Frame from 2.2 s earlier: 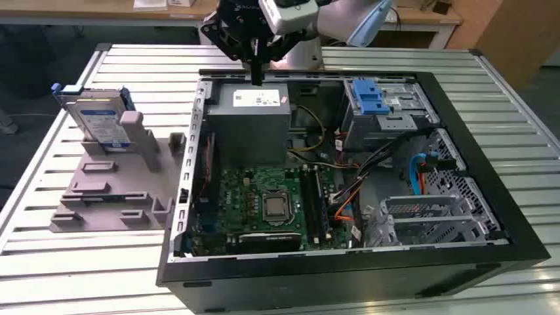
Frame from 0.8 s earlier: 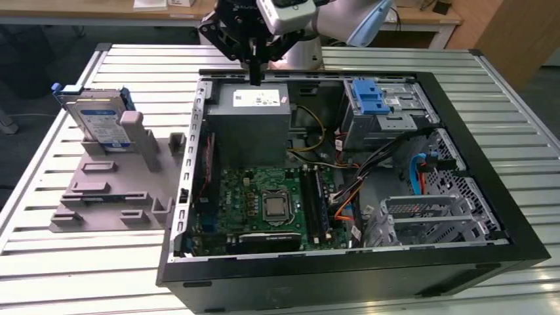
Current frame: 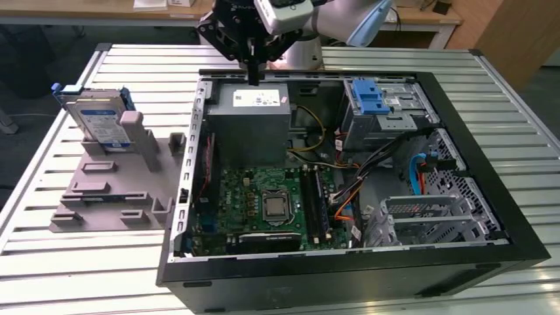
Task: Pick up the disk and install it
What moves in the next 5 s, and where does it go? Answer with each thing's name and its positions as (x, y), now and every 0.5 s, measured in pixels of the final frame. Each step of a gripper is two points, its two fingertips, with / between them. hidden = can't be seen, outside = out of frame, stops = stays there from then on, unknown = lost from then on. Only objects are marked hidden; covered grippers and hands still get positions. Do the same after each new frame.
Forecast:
gripper: (257, 83)/(257, 83) (256, 83)/(256, 83) (255, 83)/(254, 83) (253, 83)/(253, 83) (251, 83)/(251, 83) (250, 83)/(249, 83) (248, 83)/(248, 83) (247, 83)/(246, 83) stops

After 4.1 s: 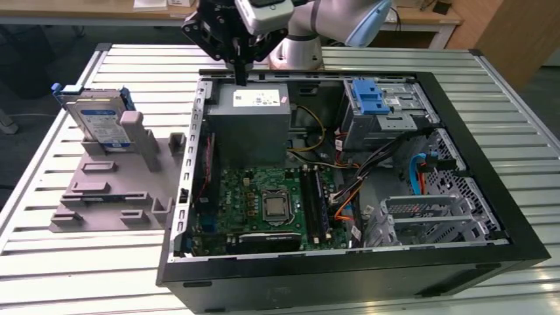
gripper: (245, 83)/(245, 83) (244, 83)/(244, 83) (243, 83)/(243, 83) (242, 83)/(241, 83) (240, 83)/(240, 83) (239, 83)/(238, 83) (237, 83)/(237, 83) (235, 83)/(235, 83) (234, 83)/(233, 83) stops

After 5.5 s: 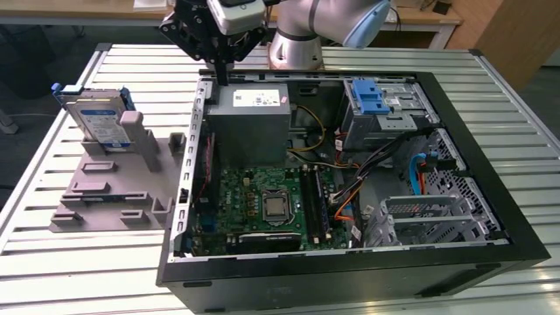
gripper: (228, 83)/(227, 83) (225, 83)/(225, 83) (223, 83)/(223, 83) (221, 83)/(221, 83) (219, 83)/(218, 83) (217, 83)/(216, 83) (214, 83)/(214, 83) (212, 83)/(212, 83) (210, 83)/(210, 83) (208, 83)/(207, 83) (204, 83)/(203, 83)

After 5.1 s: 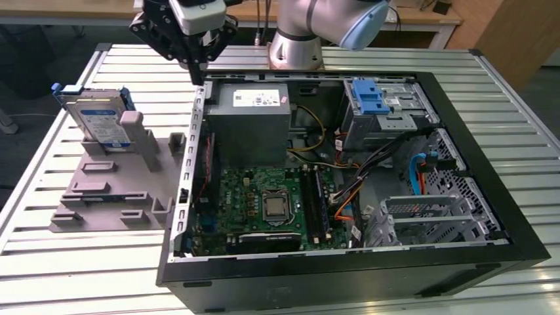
gripper: (203, 83)/(203, 83) (198, 83)/(198, 83) (194, 82)/(194, 82) (190, 82)/(190, 82) (187, 82)/(187, 82) (183, 81)/(183, 81) (180, 81)/(179, 81) (176, 81)/(176, 81) (173, 80)/(172, 80) (169, 80)/(169, 80) (166, 80)/(165, 80)

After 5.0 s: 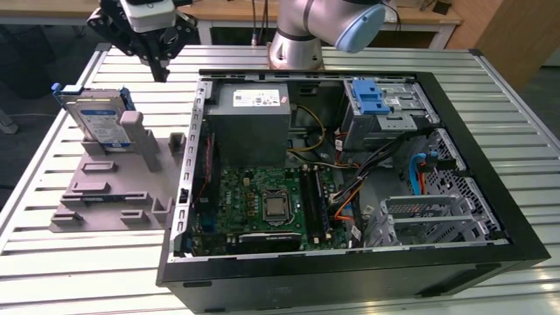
gripper: (166, 80)/(165, 80) (162, 79)/(162, 79) (159, 79)/(159, 79) (156, 79)/(156, 79) (153, 79)/(153, 79) (150, 78)/(150, 78) (148, 78)/(147, 78) (145, 78)/(144, 78) (142, 78)/(142, 78) (140, 78)/(139, 78) (134, 78)/(133, 77)

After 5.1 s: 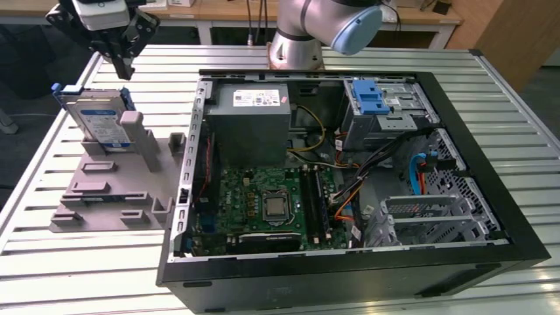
gripper: (132, 77)/(131, 77) (127, 77)/(126, 77) (122, 77)/(122, 77) (116, 76)/(116, 76) (110, 75)/(110, 75) (106, 74)/(105, 74) (102, 74)/(101, 73) (98, 73)/(98, 73) (94, 72)/(94, 72) (91, 71)/(90, 71) (86, 70)/(85, 70)

